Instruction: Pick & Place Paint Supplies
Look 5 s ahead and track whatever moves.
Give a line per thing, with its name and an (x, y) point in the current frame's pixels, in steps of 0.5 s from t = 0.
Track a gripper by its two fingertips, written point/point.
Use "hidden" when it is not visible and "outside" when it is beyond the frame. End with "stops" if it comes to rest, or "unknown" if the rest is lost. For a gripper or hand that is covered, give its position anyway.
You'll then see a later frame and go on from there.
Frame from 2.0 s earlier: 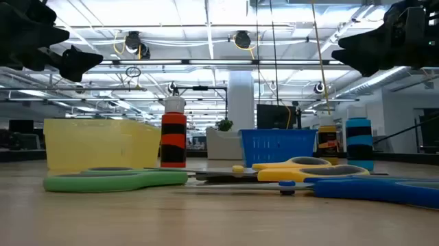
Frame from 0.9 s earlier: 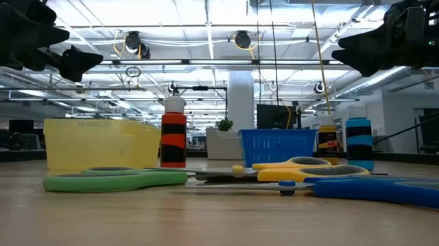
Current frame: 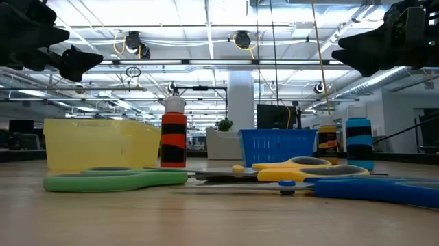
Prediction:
robot's left gripper: (103, 59)/(66, 36) (103, 59)/(66, 36) (103, 59)/(66, 36) (103, 59)/(66, 36) (103, 59)/(66, 36) (103, 59)/(66, 36) (104, 28)/(75, 18) outside (105, 10)/outside (156, 1)/outside (247, 15)/outside

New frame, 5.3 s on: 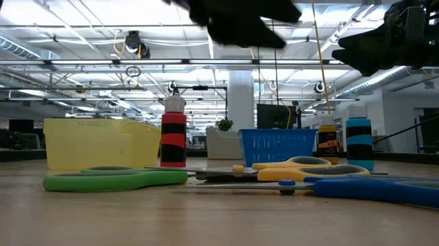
yellow scissors: (288, 169) (288, 169) (288, 169) (289, 169) (289, 168) (289, 167) (299, 162) (288, 109) (254, 5) (250, 39) (247, 71)
green scissors: (134, 179) (134, 179) (134, 179) (134, 179) (135, 178) (135, 178) (144, 176) (133, 176) stops
robot's left gripper: (288, 48)/(304, 22) (292, 140)/(325, 143) (269, 156)/(298, 174) (264, 162)/(286, 178) (268, 166)/(287, 172) (269, 190)/(287, 203) (279, 194)/(289, 198) (289, 106)/(292, 105) outside (234, 40)/(235, 39) (253, 78)/(255, 78)

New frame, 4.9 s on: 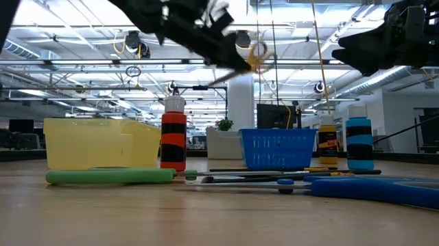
yellow scissors: (247, 66) (246, 91) (246, 116) hidden hidden hidden hidden hidden hidden hidden hidden
robot's left gripper: (249, 69)/(251, 69) (251, 106)/(252, 106) (245, 114)/(248, 115) (243, 89)/(253, 89) (233, 14)/outside (182, 17)/outside (181, 37)/(180, 17) (183, 41)/(182, 22) (183, 40)/(182, 22) (181, 47)/(181, 29) (181, 47)/(181, 29)
robot's right gripper: (339, 53)/(333, 62) (339, 53)/(333, 62) (339, 53)/(333, 62) (339, 53)/(333, 62) (339, 53)/(333, 62) (339, 53)/(333, 61) (352, 1)/(343, 22) outside/(343, 16) (325, 16)/(304, 40) (357, 140)/(321, 140) (350, 155)/(322, 150)

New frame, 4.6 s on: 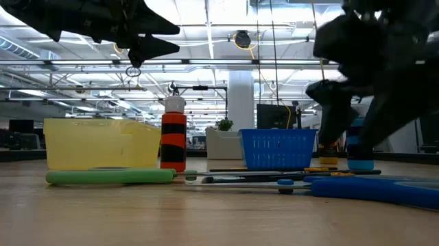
green scissors: (133, 176) (133, 176) (133, 176) (133, 176) (133, 176) (133, 176) (133, 176) (133, 176) (133, 176) (146, 176) (140, 175)
red paint bottle: (174, 135) (174, 135) (174, 135) (174, 135) (174, 135) (174, 135) (174, 135) (178, 135) (164, 153) (167, 157) (166, 157)
thin paintbrush with orange tip: (281, 177) (281, 177) (281, 177) (283, 177) (287, 178) (289, 178) stops
thick black paintbrush: (264, 178) (264, 178) (264, 178) (272, 178) (289, 177) (295, 175) (292, 172) (283, 174) stops
robot's left gripper: (181, 47)/(181, 29) (181, 47)/(181, 29) (185, 52)/(183, 29) (192, 76)/(193, 53) (198, 64)/(195, 39) (208, 58)/(207, 33) (208, 81)/(209, 57) (248, 100)/(252, 88) (259, 128)/(263, 129) (252, 183)/(256, 201) (254, 189)/(254, 198)
robot's right gripper: (355, 156)/(323, 151) (341, 160)/(318, 153) (319, 171)/(319, 170) (343, 185)/(343, 185) (350, 151)/(350, 151) (401, 179)/(401, 178) (420, 199)/(420, 199) (398, 198)/(398, 198) stops

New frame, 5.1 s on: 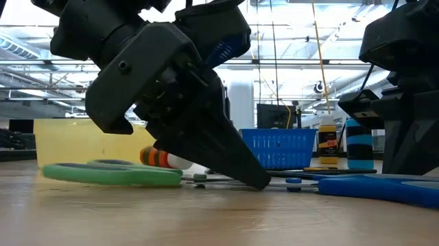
green scissors: (137, 175) (133, 177) (129, 180) stops
blue scissors: (357, 188) (362, 194) (367, 201) (370, 205) stops
red paint bottle: (166, 157) (165, 157) (165, 157) (165, 157) (165, 157) (165, 157) (165, 157) (165, 157) (164, 157) (165, 155) (190, 122)
thin paintbrush with orange tip: (292, 179) (304, 149) (317, 119) (254, 49) (178, 53) (107, 111) hidden hidden hidden hidden hidden
robot's left gripper: (254, 190)/(254, 198) (254, 194)/(254, 195) (262, 141)/(262, 141) (226, 29)/(226, 28) (121, 52)/(121, 51) (81, 109)/(83, 109) (72, 122)/(82, 122) (159, 71)/(163, 61) (175, 139)/(161, 147) (171, 163)/(159, 174) (202, 133)/(201, 134)
robot's right gripper: (396, 197)/(396, 197) (398, 197)/(398, 197) (393, 171)/(393, 171) (345, 53)/(345, 53) (353, 35)/(353, 35) (352, 35)/(352, 35) (352, 34)/(352, 34) (344, 38)/(344, 38) (347, 47)/(347, 47) (345, 41)/(345, 41) (334, 4)/(334, 4)

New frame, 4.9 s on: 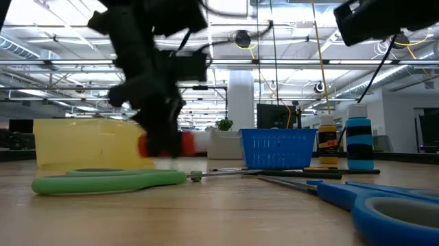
red paint bottle: (173, 144) (257, 31) (257, 26) (258, 21) (262, 45) (262, 102) (259, 130) (257, 139) stops
robot's left gripper: (185, 150)/(182, 153) (270, 38)/(273, 29) (271, 26)/(273, 16) (271, 26)/(273, 15) (244, 17)/outside (230, 25)/outside (228, 28)/(236, 3) (228, 30)/(236, 5) (223, 59)/(229, 30) (236, 131)/(236, 131) (231, 153)/(231, 153)
robot's right gripper: (340, 25)/(340, 25) outside outside/(267, 0) outside (267, 17)/(268, 25) (258, 84)/(260, 87) (250, 115)/(254, 116) (246, 109)/(251, 109) (264, 43)/(261, 52) (316, 14)/(299, 31) (310, 23)/(306, 27)

